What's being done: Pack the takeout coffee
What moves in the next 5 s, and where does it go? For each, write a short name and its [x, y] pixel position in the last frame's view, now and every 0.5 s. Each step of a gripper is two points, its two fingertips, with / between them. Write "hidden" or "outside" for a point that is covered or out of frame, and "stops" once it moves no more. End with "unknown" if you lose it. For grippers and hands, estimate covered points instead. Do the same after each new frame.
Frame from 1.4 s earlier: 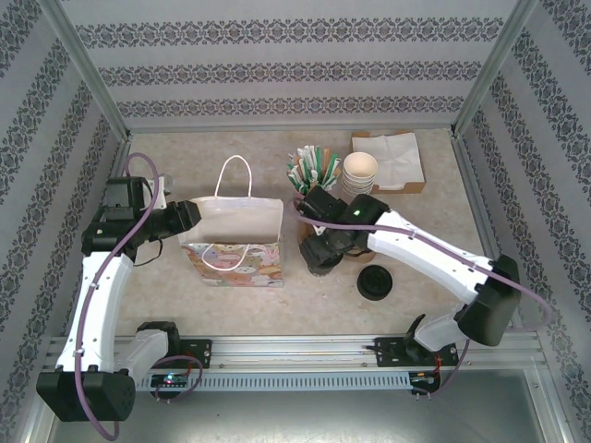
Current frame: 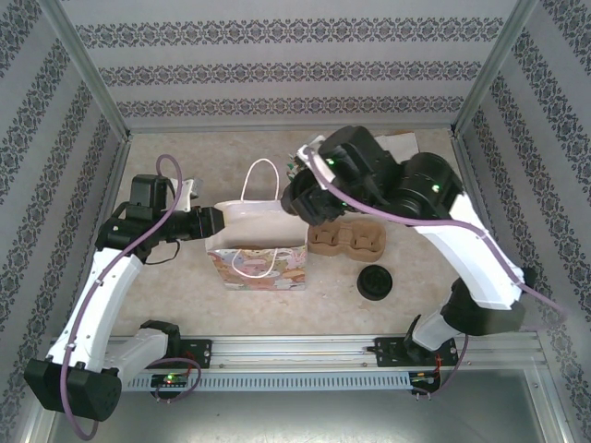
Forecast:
coffee cup with black lid: [298, 197] [272, 221] [273, 225] [275, 229] [275, 232] [276, 233] [277, 233] hidden hidden hidden hidden
robot's left gripper: [217, 222]/[226, 221] [209, 221]/[224, 220] [206, 218]/[222, 218] stops
robot's right gripper: [301, 201]/[326, 179] [270, 222]/[288, 197] [270, 241]/[277, 213] [273, 237]/[276, 211] [270, 230]/[272, 204] [276, 236]/[276, 210] [277, 241]/[274, 218] [280, 244]/[278, 221] [281, 249]/[280, 228] [281, 254]/[280, 233] [282, 256]/[282, 235]

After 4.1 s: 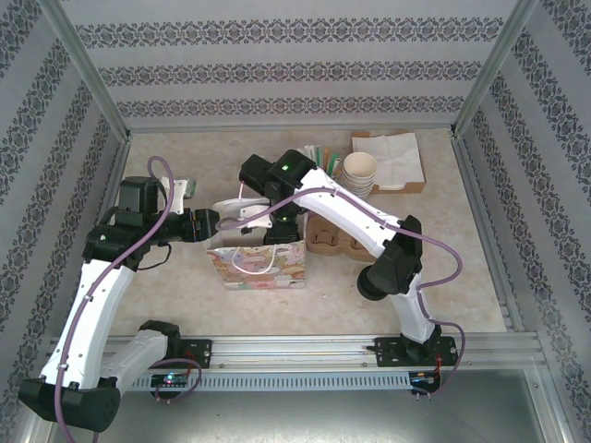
robot's right gripper: [281, 250]/[280, 229] [281, 255]/[281, 234] [282, 257]/[281, 236] [281, 261]/[281, 241] [282, 266]/[281, 246] [282, 268]/[282, 247] [281, 269]/[281, 242] [278, 266]/[278, 233] [278, 259]/[278, 224] [272, 244]/[277, 208] [270, 221]/[282, 183]

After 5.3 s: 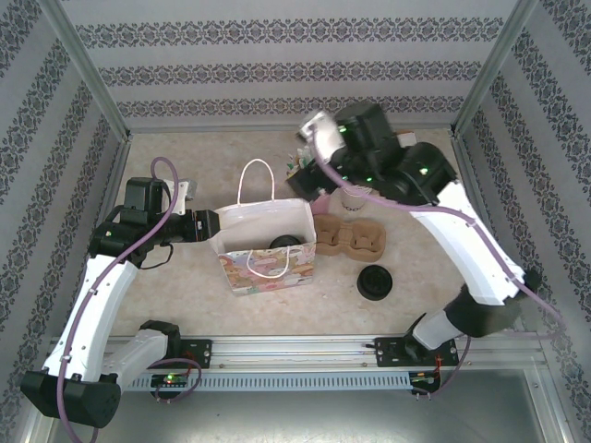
orange wrapped straw: hidden [324, 178] [324, 178] [324, 178] [324, 178] [328, 171] [325, 166] [317, 165] [291, 200] [270, 229] hidden
robot's right gripper: [293, 177]/[322, 149] [350, 152]/[368, 154] [336, 165]/[348, 164] [337, 166]/[343, 165] [336, 167]/[339, 166] [335, 158]/[335, 157] [368, 111]/[369, 111] [385, 140]/[386, 139] [327, 186]/[327, 185] [278, 210]/[278, 210] [262, 226]/[263, 224]

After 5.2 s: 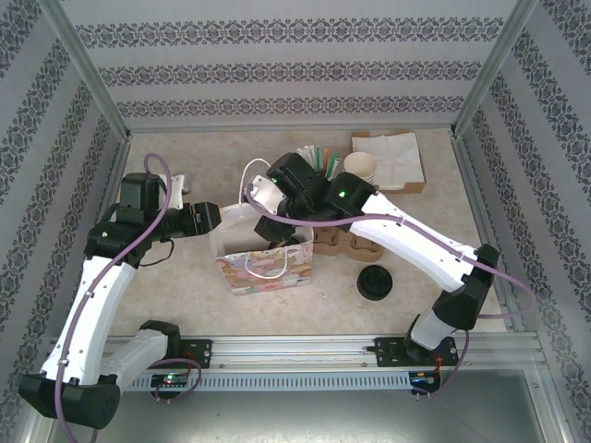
robot's left gripper: [205, 216]/[221, 214] [204, 209]/[218, 204] [199, 200]/[210, 191] [195, 204]/[204, 194] [192, 210]/[201, 200] [192, 212]/[201, 202] [192, 212]/[201, 203] [192, 217]/[201, 208] stops
robot's right gripper: [260, 229]/[265, 219] [281, 184]/[295, 171] [373, 133]/[391, 132] [397, 147]/[413, 150] [389, 157]/[403, 160] [388, 159]/[401, 162] [390, 169]/[396, 170] [398, 164]/[398, 164] [392, 161]/[405, 164] [392, 168]/[397, 169] [401, 152]/[402, 152]

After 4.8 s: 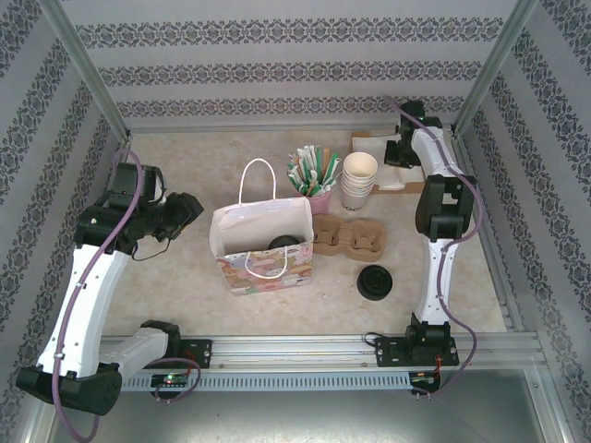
white paper napkin: [390, 162] [402, 148] [361, 106] [276, 148] [257, 183] [249, 202] [242, 221] [252, 234] stops
robot's left gripper: [191, 220]/[200, 211] [196, 219]/[208, 208] [203, 218]/[219, 204] [212, 218]/[227, 206] [213, 217]/[223, 209] [212, 217]/[221, 210] [212, 217]/[221, 210] [211, 218]/[220, 211] [210, 219]/[219, 212] stops
robot's right gripper: [397, 165]/[397, 165] [409, 129]/[410, 129] [367, 113]/[368, 113] [309, 156]/[310, 155] [286, 182]/[286, 181] [268, 202]/[268, 201] [268, 222]/[268, 221] [272, 225]/[276, 215] [258, 227]/[261, 221] [246, 232]/[248, 227] [246, 232]/[251, 222]

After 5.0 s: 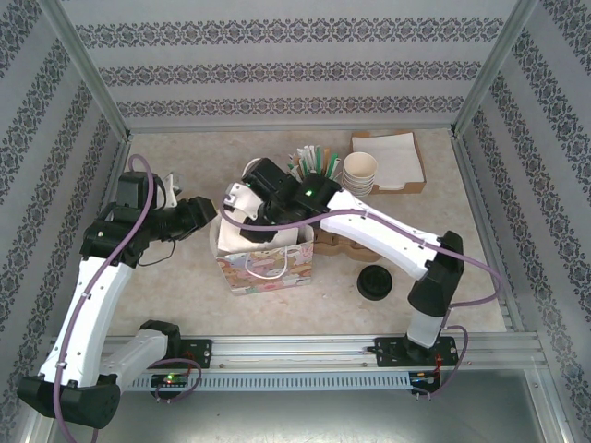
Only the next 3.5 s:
robot's left gripper: [206, 218]/[217, 212] [188, 203]/[212, 194] [147, 180]/[183, 172] [129, 190]/[166, 178] [141, 217]/[173, 209] [155, 210]/[188, 207] [165, 211]/[198, 208] [168, 206]/[200, 204]
robot's right gripper: [246, 232]/[251, 222] [269, 199]/[289, 172] [357, 167]/[402, 153] [410, 194]/[445, 202] [391, 204]/[423, 208] [388, 199]/[420, 202] stops

